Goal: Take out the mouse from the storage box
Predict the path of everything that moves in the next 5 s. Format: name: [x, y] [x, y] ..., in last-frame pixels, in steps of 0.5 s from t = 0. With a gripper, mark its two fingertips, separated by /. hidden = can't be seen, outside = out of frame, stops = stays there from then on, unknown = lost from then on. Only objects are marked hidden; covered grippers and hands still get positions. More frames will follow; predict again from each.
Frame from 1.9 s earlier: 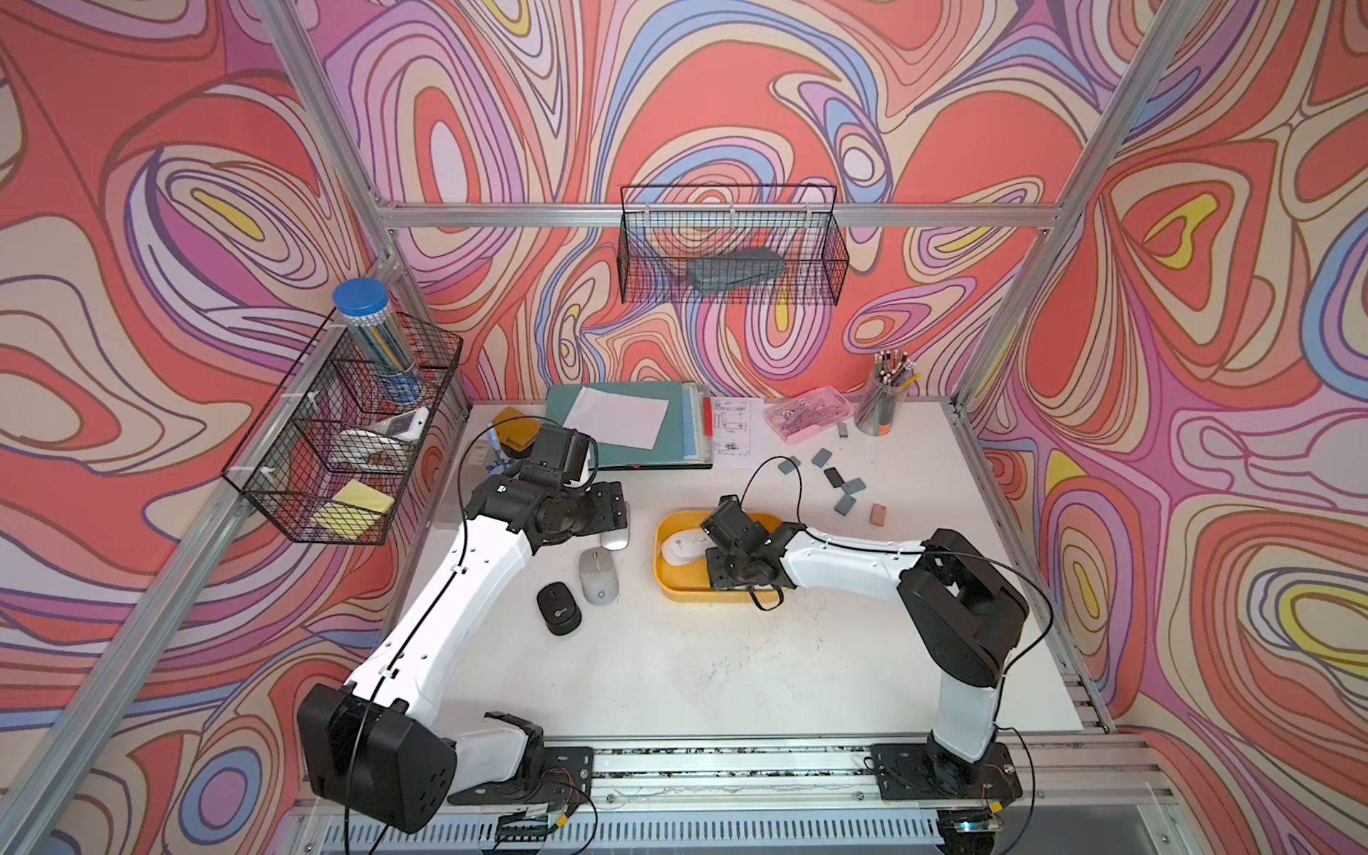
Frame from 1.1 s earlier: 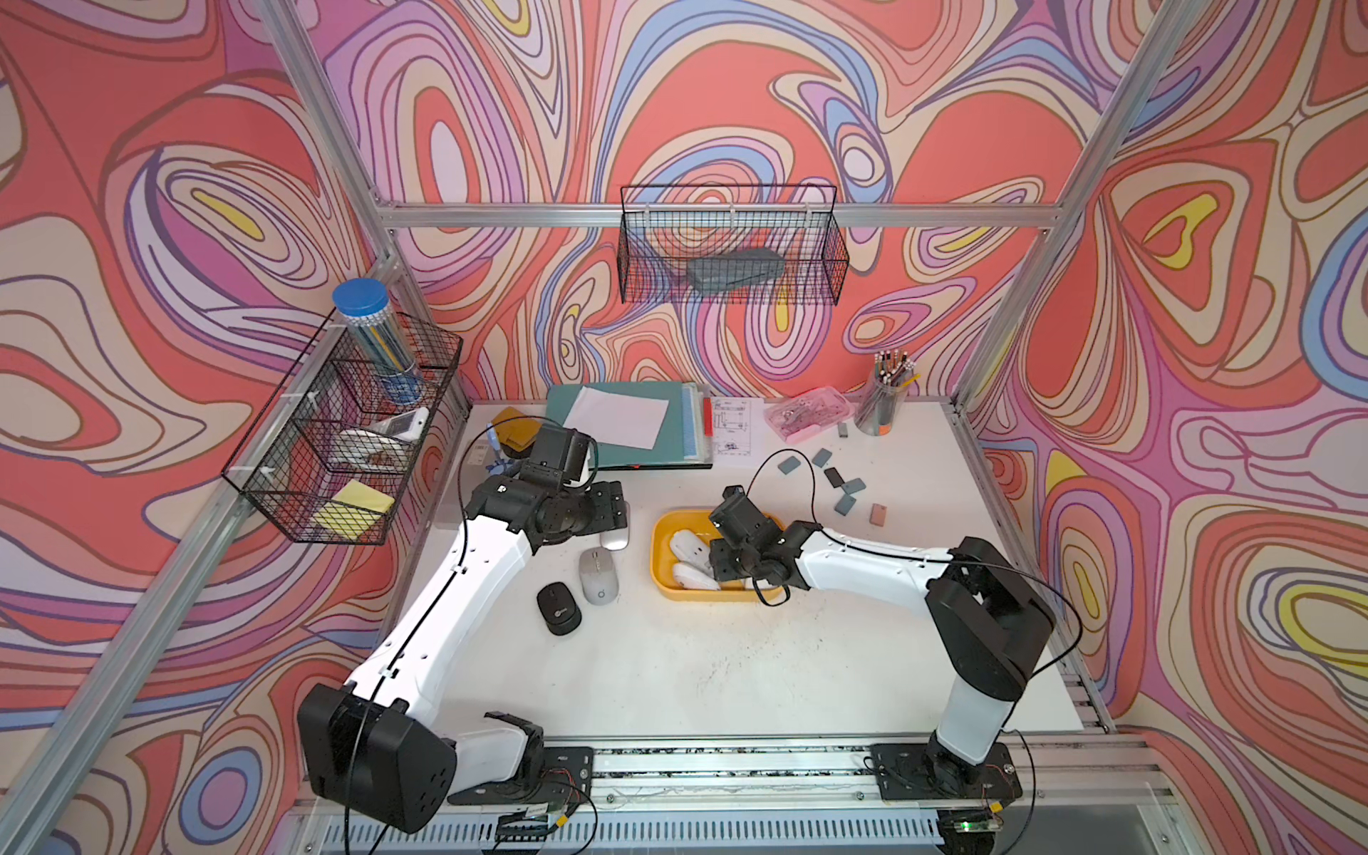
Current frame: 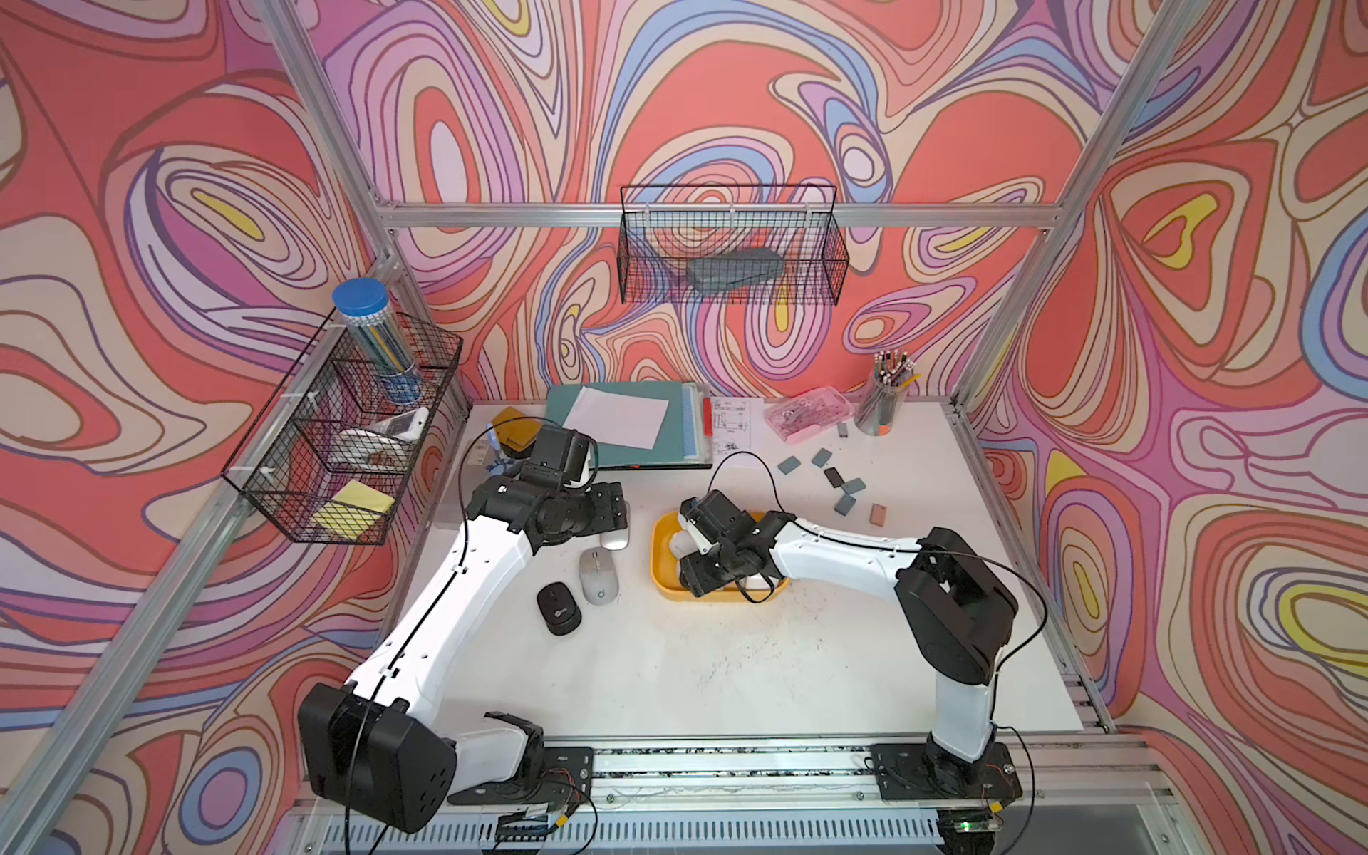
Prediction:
robot's left gripper: [582, 519]/[625, 510] [582, 519]/[625, 510] [583, 519]/[626, 510] [597, 523]/[638, 516] [660, 519]/[703, 523] [675, 551]/[710, 545] [679, 569]/[712, 555] [689, 559]/[704, 552] [684, 562]/[701, 554] [702, 524]/[743, 525] [715, 531]/[758, 544]
robot's right gripper: [684, 582]/[708, 570] [694, 573]/[707, 566] [714, 531]/[728, 529] [729, 533]/[758, 528] [756, 505]/[790, 501] [757, 507]/[791, 502] [757, 504]/[791, 500] [757, 505]/[790, 501] [755, 505]/[788, 501] [780, 496]/[819, 497] [817, 483]/[859, 492]

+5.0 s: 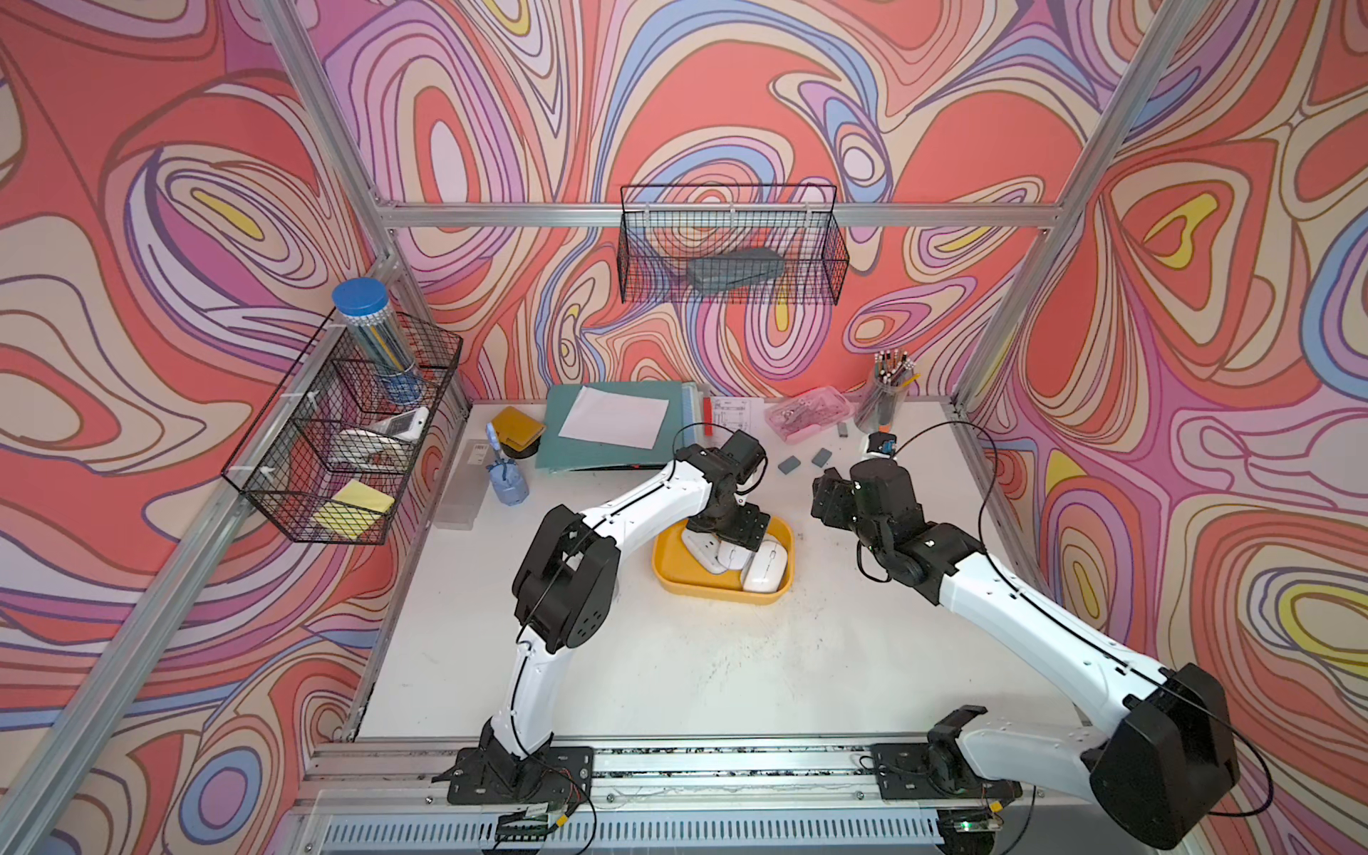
white oval mouse: [733, 549] [733, 549] [729, 551] [740, 546] [819, 562] [823, 613] stops
robot's left gripper: [715, 531]/[758, 544] [720, 536]/[757, 548] [722, 541]/[751, 550] [720, 525]/[748, 538] [814, 543]/[845, 561] [816, 601]/[846, 618] [811, 613]/[849, 636] [816, 583]/[863, 611] [745, 539]/[788, 564] [740, 546]/[781, 570] [709, 558]/[748, 579]
robot's right gripper: [817, 483]/[859, 492] [814, 484]/[855, 493] [812, 484]/[852, 493] [841, 484]/[882, 497] [924, 483]/[962, 510] [933, 485]/[969, 513] [921, 483]/[958, 509] [922, 477]/[959, 504] [912, 479]/[950, 504] stops

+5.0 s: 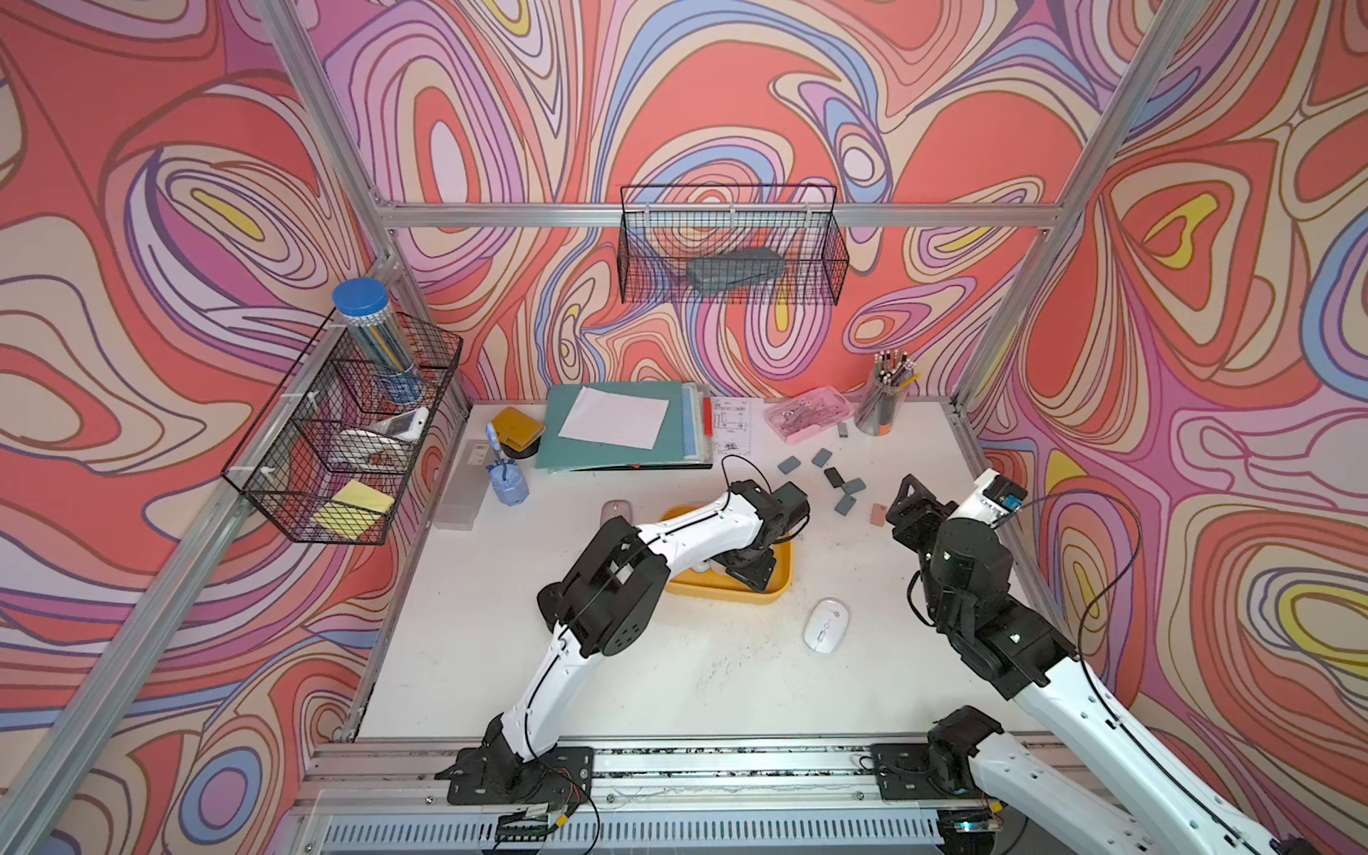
robot's left gripper: [709, 558]/[748, 579] [715, 535]/[755, 551] [724, 518]/[753, 558] [736, 529]/[735, 577] [742, 551]/[736, 595] [748, 557]/[740, 599] [753, 560]/[747, 590] [747, 553]/[743, 584] [728, 512]/[731, 552] [700, 459]/[722, 499] [555, 475]/[592, 469]
robot's right gripper: [909, 479]/[947, 503] [905, 479]/[943, 503] [901, 479]/[939, 503] [902, 479]/[941, 502] [901, 479]/[941, 503] [897, 480]/[938, 503] [896, 479]/[937, 502] [897, 478]/[938, 501] [893, 479]/[933, 501] [854, 477]/[895, 491] [672, 505]/[706, 493]

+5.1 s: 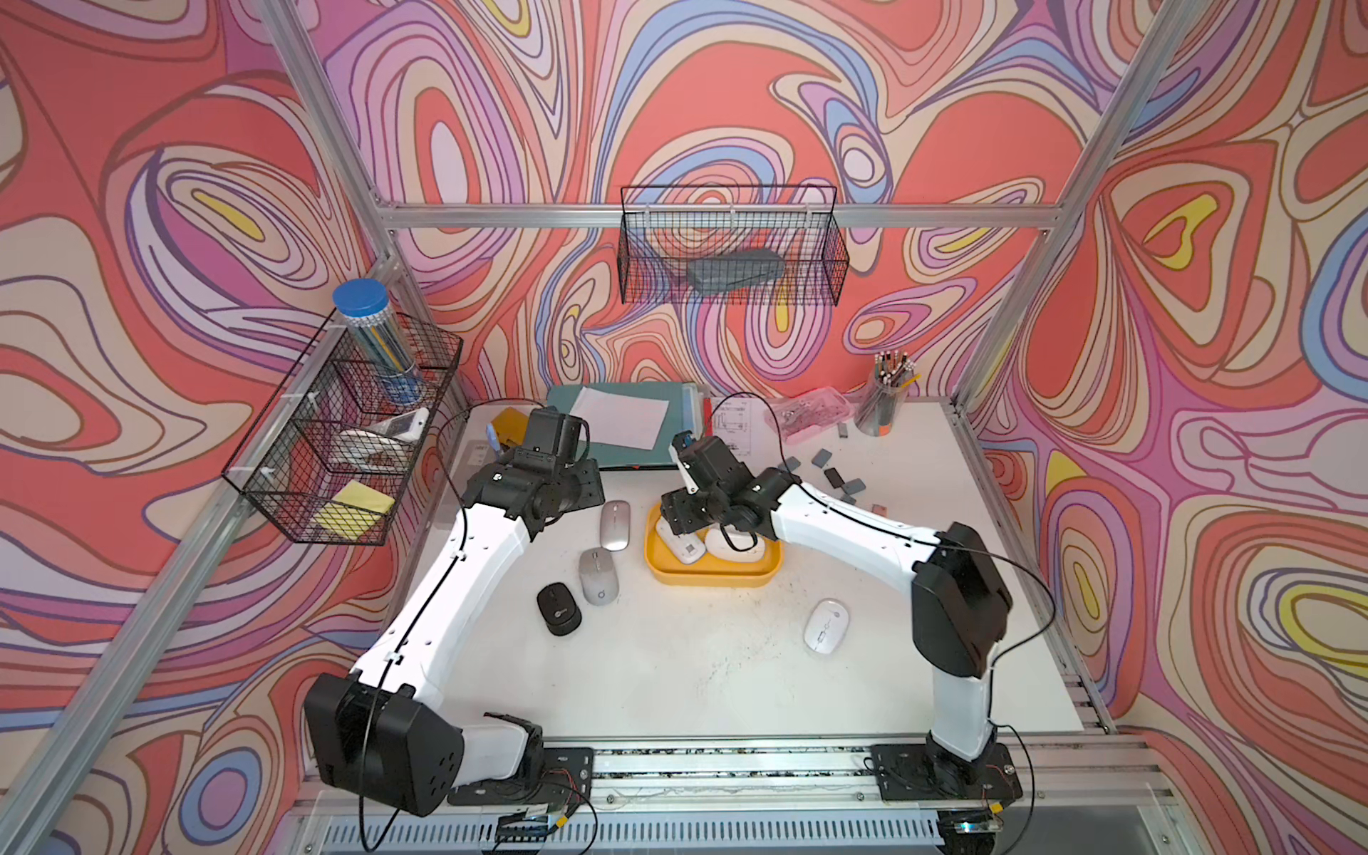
slim white mouse: [682, 541] [681, 540] [679, 540] [682, 542] [703, 541] hidden hidden [700, 544] [702, 543] [704, 541] [736, 517]
robot's left gripper: [561, 489]/[596, 482] [578, 506]/[613, 494] [583, 506]/[619, 494] stops
robot's right gripper: [664, 511]/[699, 497] [670, 546]/[702, 530] [671, 543]/[694, 532] [669, 546]/[677, 542] [705, 533]/[716, 527] [700, 529]/[709, 520] [679, 548]/[707, 528] [691, 520]/[727, 507] [678, 551]/[712, 535] [684, 548]/[707, 536] [695, 497]/[722, 489]

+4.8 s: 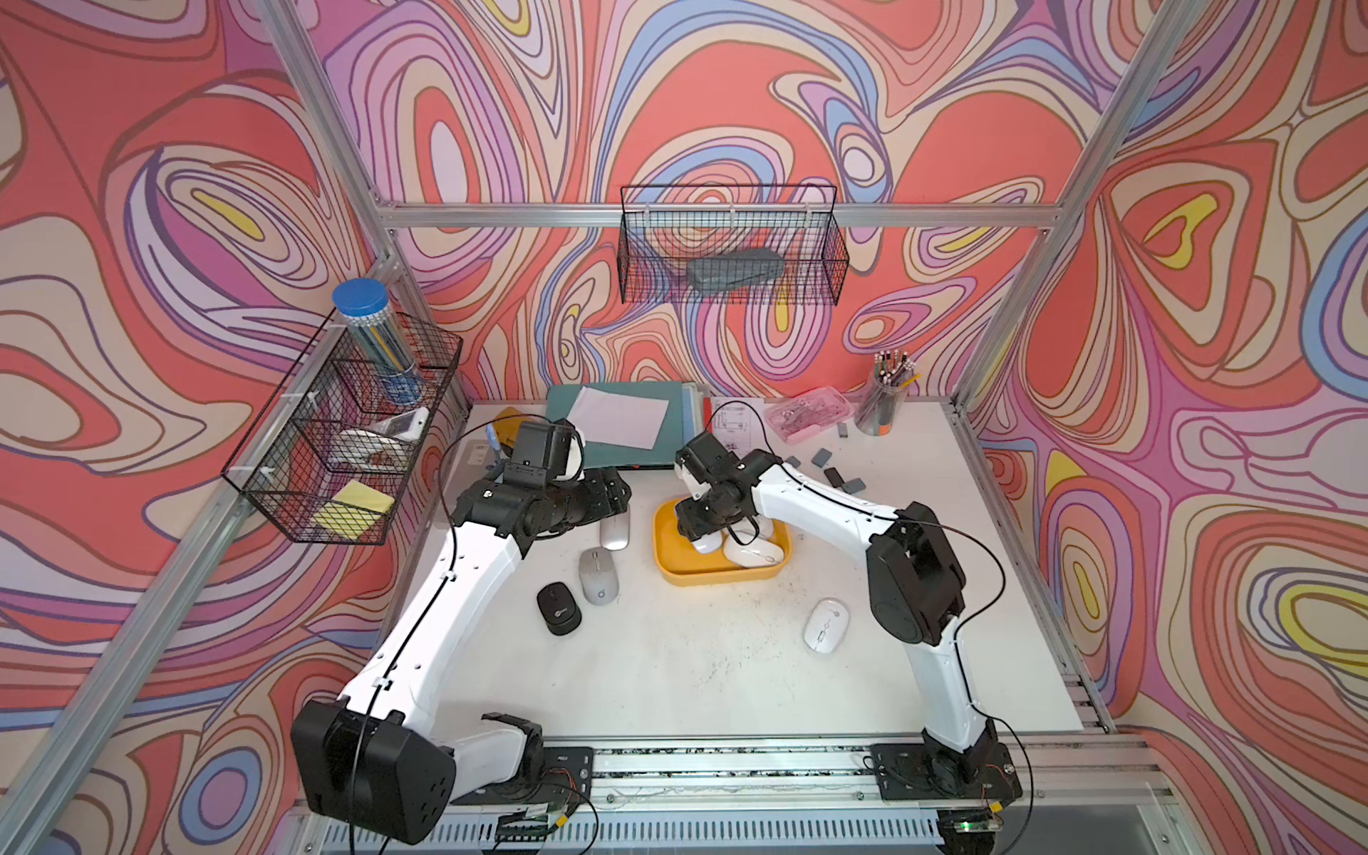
slim white mouse: [705, 532] [779, 509] [825, 537] stops
rounded white mouse: [752, 549] [752, 549] [752, 549] [752, 549] [754, 550] [755, 552] [739, 554] [714, 550] [699, 543] stops
robot's right gripper: [684, 529]/[709, 518] [783, 496]/[812, 496] [812, 536]/[840, 540] [809, 542]/[846, 548] [734, 507]/[769, 500] [734, 555]/[773, 540] [730, 571]/[761, 558] [694, 554]/[722, 543] [709, 525]/[747, 508] [732, 524]/[769, 513] [725, 565]/[761, 561]

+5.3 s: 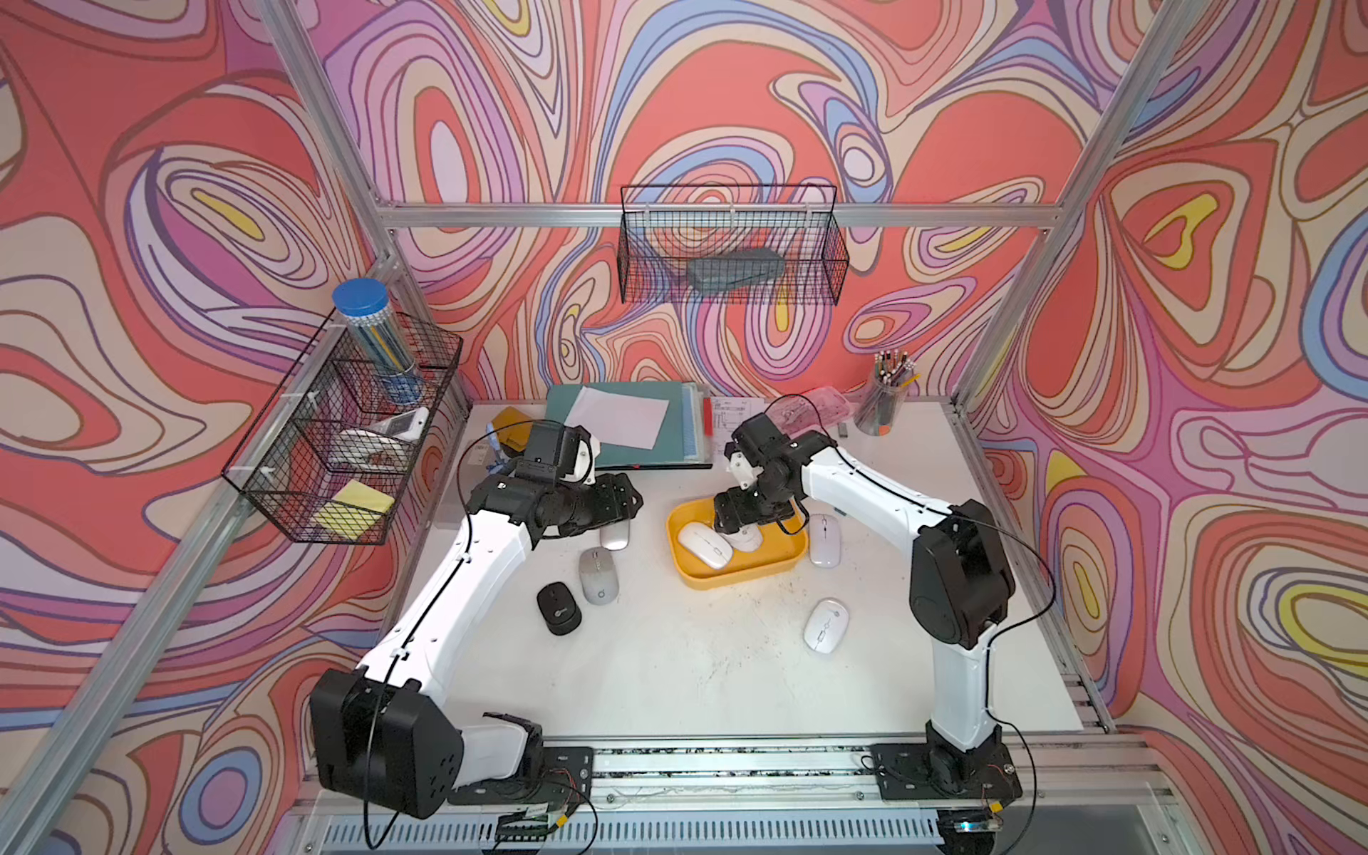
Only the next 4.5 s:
small white mouse: [742, 534] [744, 534] [752, 537] [754, 537] [755, 537] [755, 536] [757, 534] [767, 504] [823, 535] [867, 568]
robot's right gripper: [718, 529]/[756, 519] [724, 537]/[757, 521] [732, 538]/[759, 527] [739, 542]/[773, 531] [733, 533]/[771, 519] [740, 545]/[778, 543] [741, 537]/[771, 538] [754, 501]/[785, 501] [868, 527]/[902, 539] [853, 566]/[884, 580]

